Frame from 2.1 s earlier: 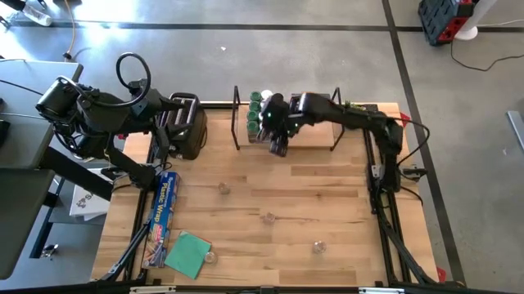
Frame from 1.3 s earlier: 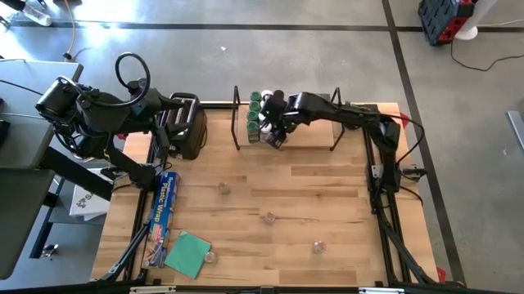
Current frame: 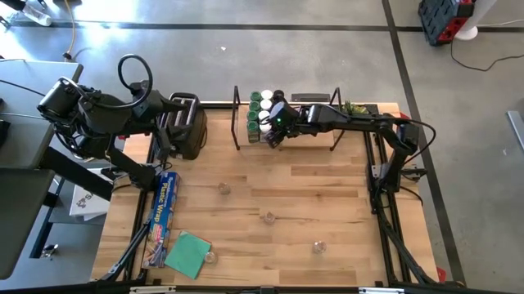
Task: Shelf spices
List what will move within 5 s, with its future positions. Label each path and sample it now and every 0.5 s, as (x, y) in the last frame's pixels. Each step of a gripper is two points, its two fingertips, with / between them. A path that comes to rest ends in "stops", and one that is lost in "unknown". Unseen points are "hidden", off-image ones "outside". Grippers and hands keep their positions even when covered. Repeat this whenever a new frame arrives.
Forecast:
small clear pinkish jar: (319, 247) (319, 247) (319, 247) hidden hidden hidden hidden hidden (296, 111) stops
robot's left gripper: (188, 108)/(194, 126) (188, 108)/(194, 126) (187, 105)/(194, 124) (187, 106)/(194, 125) (187, 107)/(194, 125) (187, 107)/(194, 125) (187, 104)/(194, 122) (185, 96)/(194, 113) (182, 87)/(194, 103) stops
robot's right gripper: (272, 133)/(281, 126) (279, 127)/(289, 120) (314, 231)/(311, 217) (325, 261)/(326, 243) (313, 255)/(319, 241) (314, 236)/(318, 229) (300, 132)/(307, 129) (294, 112)/(300, 110) (290, 113)/(298, 110) (291, 108)/(299, 105) (305, 111)/(311, 108)

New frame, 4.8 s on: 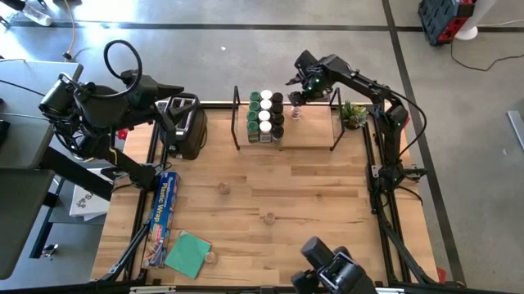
small clear pinkish jar: (269, 219) (269, 219) (269, 219) (269, 219) (269, 219) (269, 219) (275, 192) (284, 158) (292, 125) stops
robot's left gripper: (184, 89)/(195, 105) (185, 90)/(195, 106) (185, 90)/(195, 106) (183, 92)/(193, 109) (184, 97)/(193, 115) (187, 105)/(195, 122) (187, 106)/(195, 123) (187, 103)/(194, 120) (184, 96)/(193, 113) (182, 91)/(193, 107) (183, 91)/(193, 107)
robot's right gripper: (298, 106)/(307, 102) (302, 114)/(305, 113) (299, 109)/(302, 108) (286, 124)/(288, 121) (278, 219)/(277, 214) (268, 224)/(265, 209) (268, 223)/(266, 214) (278, 178)/(281, 171) (293, 134)/(298, 129) (288, 129)/(295, 123) (292, 128)/(298, 122)

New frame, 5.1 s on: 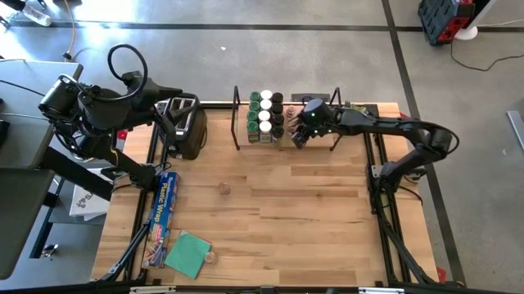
small clear pinkish jar: (224, 189) (224, 189) (224, 189) (224, 189) (224, 189) hidden hidden hidden (299, 173) stops
robot's left gripper: (183, 92)/(194, 108) (183, 92)/(194, 107) (183, 92)/(193, 108) (193, 132)/(197, 150) (215, 190)/(218, 204) (217, 187)/(224, 201) (239, 186)/(242, 194) (279, 185)/(281, 194) (299, 167)/(305, 181) (285, 157)/(292, 174) (247, 146)/(261, 162)
robot's right gripper: (292, 132)/(296, 128) (291, 128)/(292, 128) (288, 124)/(288, 123) (287, 138)/(287, 137) (309, 148)/(309, 147) (330, 141)/(331, 140) (332, 141)/(333, 140) (333, 141)/(333, 140) (335, 143)/(335, 142) (321, 183)/(321, 179) (303, 182)/(303, 169)

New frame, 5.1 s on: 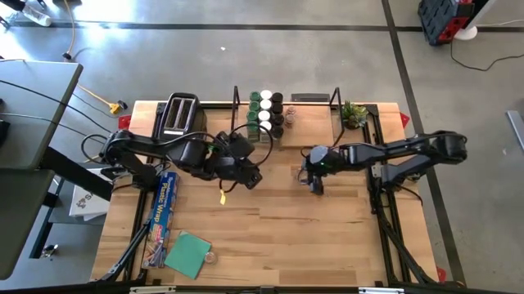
small clear pinkish jar: (300, 174) (300, 174) (298, 166) (292, 133) (287, 127) (290, 132) (289, 131) (288, 128) stops
robot's right gripper: (301, 181)/(302, 168) (295, 179)/(296, 168) (293, 169)/(294, 162) (289, 135)/(292, 129) (283, 127)/(288, 119) (291, 142)/(292, 136) (284, 140)/(285, 138) (286, 133)/(287, 132) (296, 126)/(297, 124) (300, 110)/(301, 109) (296, 109)/(297, 108)

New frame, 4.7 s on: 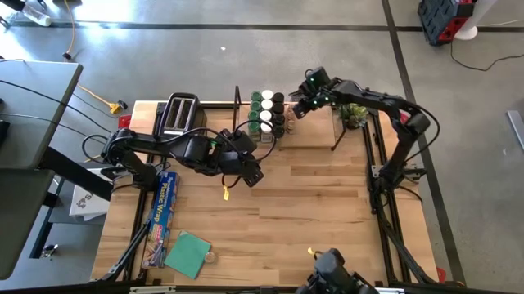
robot's left gripper: (247, 145)/(260, 161) (247, 145)/(260, 161) (247, 145)/(260, 161) (247, 145)/(260, 161) (247, 145)/(260, 161) (247, 145)/(260, 161) (247, 145)/(260, 161) (236, 166)/(246, 183) (207, 238)/(206, 261) (208, 246)/(210, 266) (216, 256)/(216, 274)
robot's right gripper: (296, 109)/(297, 108) (297, 107)/(299, 107) (299, 119)/(300, 118) (297, 117)/(298, 116) (295, 129)/(295, 127) (291, 132)/(292, 130) (291, 128)/(292, 127) (299, 124)/(300, 123) (306, 123)/(306, 121) stops

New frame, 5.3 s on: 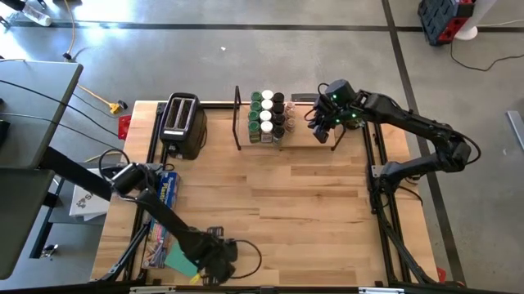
small clear pinkish jar: hidden hidden hidden hidden hidden (275, 185) (275, 185) (275, 185) (275, 185) (275, 185) (310, 148)
robot's left gripper: (220, 255)/(219, 266) (225, 226)/(223, 235) (235, 204)/(231, 212) (278, 184)/(278, 192) (287, 176)/(289, 184) (290, 161)/(294, 173) (245, 119)/(253, 131) (210, 126)/(220, 134) (218, 131)/(228, 140) stops
robot's right gripper: (308, 126)/(309, 125) (319, 124)/(320, 122) (337, 127)/(338, 125) (340, 124)/(341, 123) (340, 124)/(341, 123) (335, 134)/(336, 132) (305, 163)/(304, 158) (280, 190)/(275, 177) (274, 191)/(272, 178) (273, 189)/(273, 182) (306, 153)/(306, 146)

